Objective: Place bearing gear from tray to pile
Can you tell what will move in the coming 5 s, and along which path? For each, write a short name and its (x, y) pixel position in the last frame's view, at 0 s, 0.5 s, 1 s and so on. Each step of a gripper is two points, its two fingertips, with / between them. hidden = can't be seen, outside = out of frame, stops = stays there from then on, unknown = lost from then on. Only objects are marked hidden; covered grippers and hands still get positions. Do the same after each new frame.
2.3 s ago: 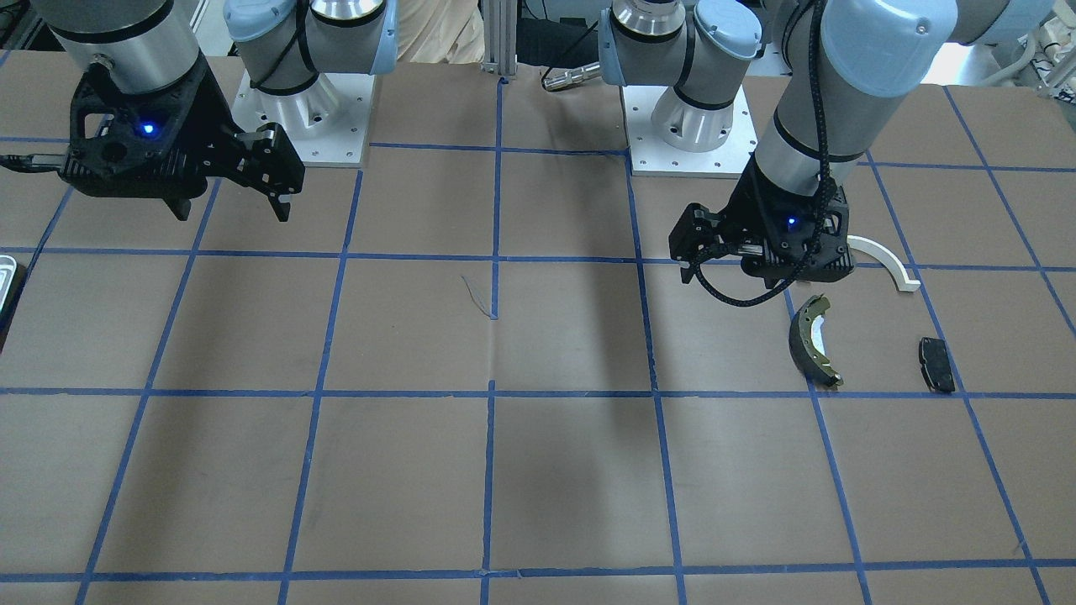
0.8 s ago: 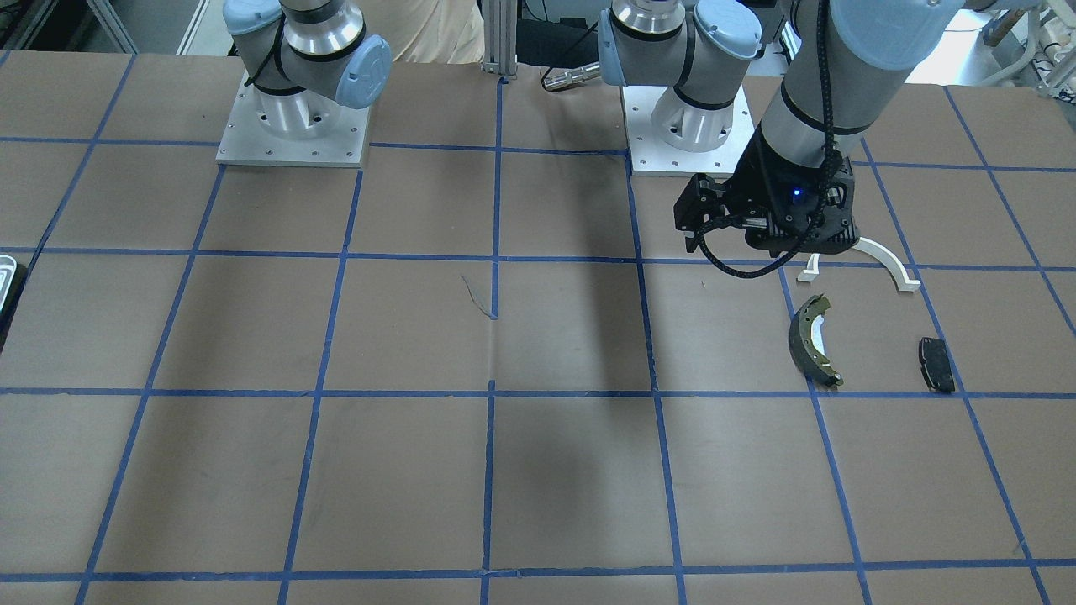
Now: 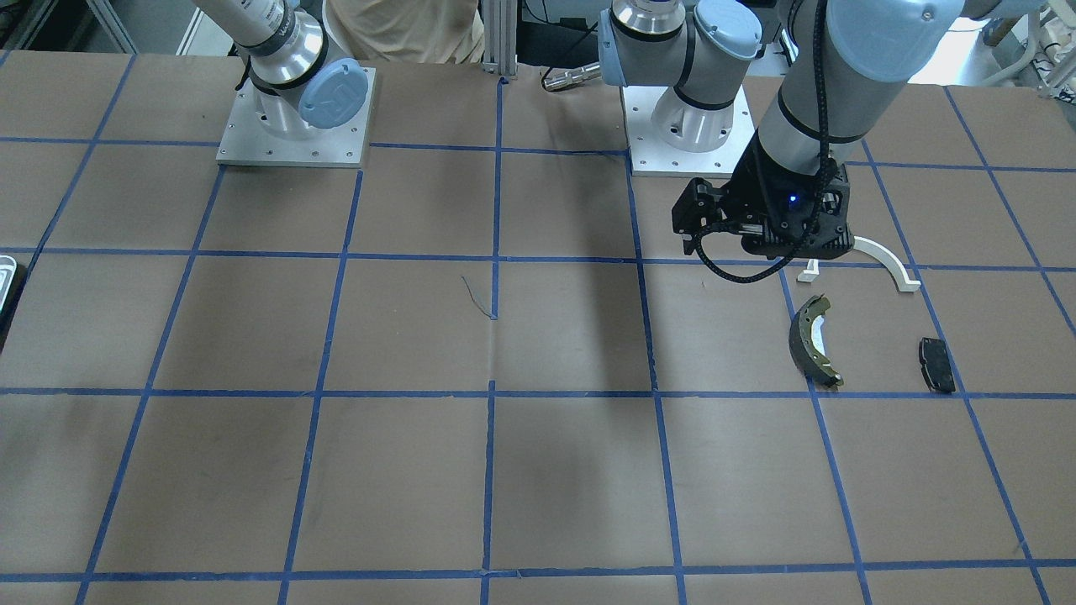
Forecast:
robot's left gripper: (762, 255)/(688, 250) (763, 256)/(689, 252) (765, 271)/(690, 265) (760, 275)/(686, 269) (765, 279)/(691, 273) (771, 275)/(696, 270) stops
robot's right gripper: outside outside outside outside outside outside outside (58, 323)/(37, 337) (308, 329)/(288, 338) (476, 345)/(459, 348) (540, 338)/(525, 340)

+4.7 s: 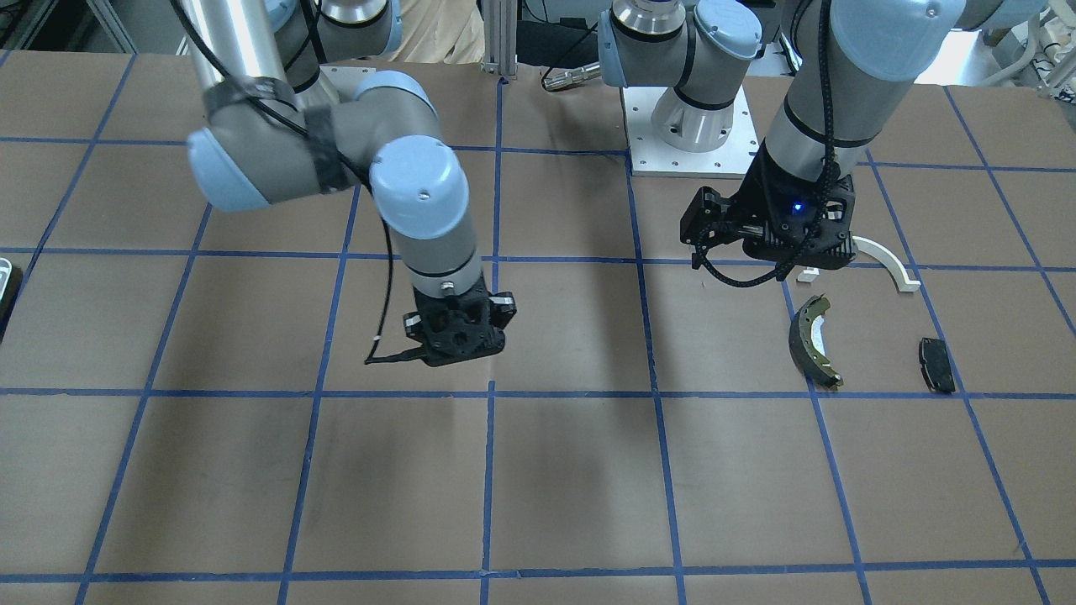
robot's left gripper: (771, 276)/(696, 264) (772, 276)/(696, 263) (771, 280)/(696, 266) (731, 291)/(659, 283) (679, 302)/(612, 306) (643, 321)/(578, 325) (606, 336)/(546, 343) (586, 340)/(531, 351) (568, 338)/(524, 352) (562, 338)/(524, 350) (552, 342)/(536, 347)
robot's right gripper: (515, 343)/(499, 346) (542, 338)/(525, 340) (450, 356)/(384, 370) (222, 343)/(144, 373) (38, 329)/outside outside outside outside outside outside outside

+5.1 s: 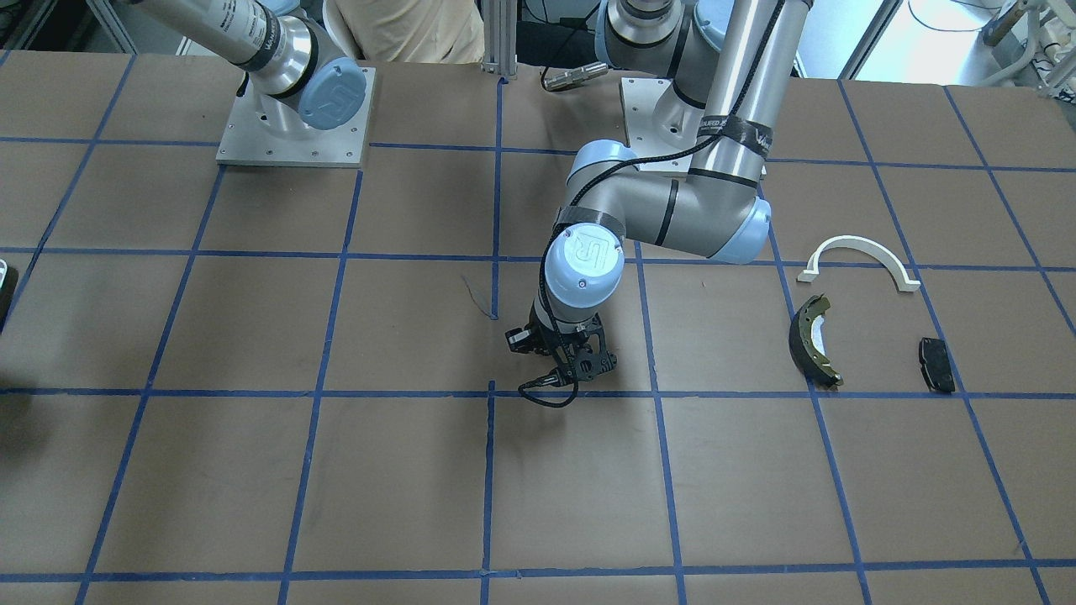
robot's left gripper: (551, 343)/(538, 347) (580, 348)/(565, 351) (691, 373)/(675, 376) (803, 363)/(787, 365) (883, 346)/(868, 345) (892, 342)/(879, 340) (865, 344)/(852, 342) (855, 340)/(842, 338) (856, 337)/(843, 335) (874, 341)/(844, 337) (908, 364)/(845, 358)
robot's right gripper: outside outside (103, 369)/(82, 371) (287, 344)/(269, 346) (469, 333)/(453, 335) (526, 322)/(512, 326) (485, 351)/(437, 366) (333, 309)/(254, 329) (269, 224)/(176, 232) (290, 215)/(201, 208) (283, 211)/(193, 205)

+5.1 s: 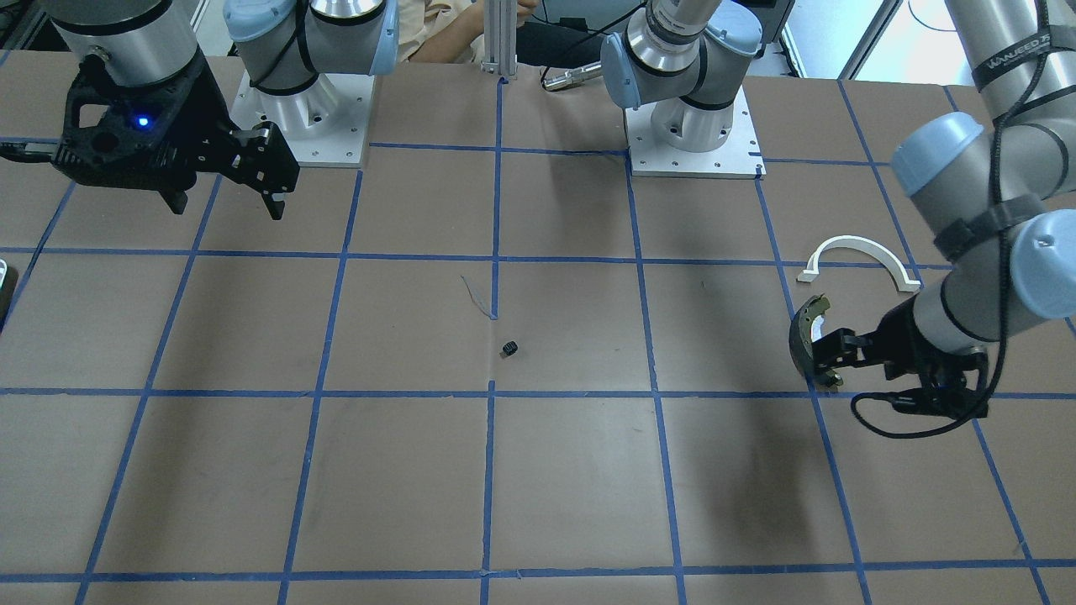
robot's left gripper: (885, 371)/(821, 366) (711, 375)/(646, 365) (594, 362)/(535, 340) (551, 360)/(501, 336) (540, 355)/(497, 333) (536, 356)/(498, 335) (531, 354)/(501, 338) (530, 355)/(502, 340) (517, 355)/(506, 348) (535, 368)/(526, 364) (696, 396)/(686, 392)

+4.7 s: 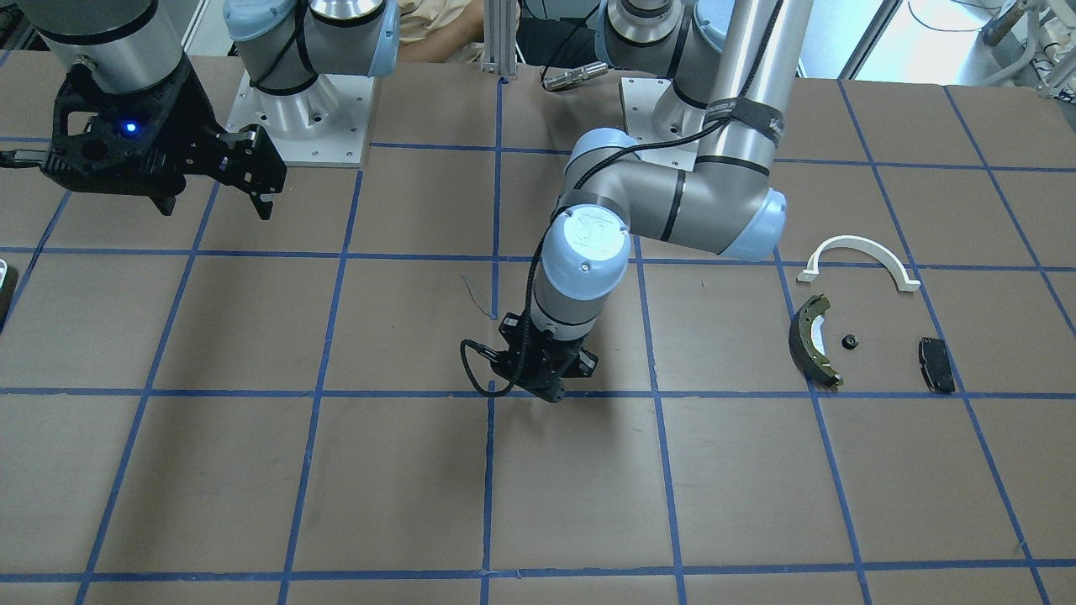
robot's left gripper: (574, 379)/(566, 374) (784, 400)/(774, 397) (912, 366)/(904, 364) (894, 349)/(886, 347) (871, 344)/(864, 342) (873, 337)/(866, 335) (866, 335)/(859, 334) (869, 336)/(856, 333) (879, 338)/(860, 334) (901, 347)/(866, 341) (912, 347)/(839, 340)
robot's right gripper: (265, 212)/(175, 208) (266, 209)/(175, 210) (265, 203)/(172, 206) (271, 199)/(178, 203) (276, 197)/(183, 202) (255, 194)/(160, 193) (255, 195)/(161, 191) (269, 196)/(176, 195) (267, 195)/(174, 194) stops

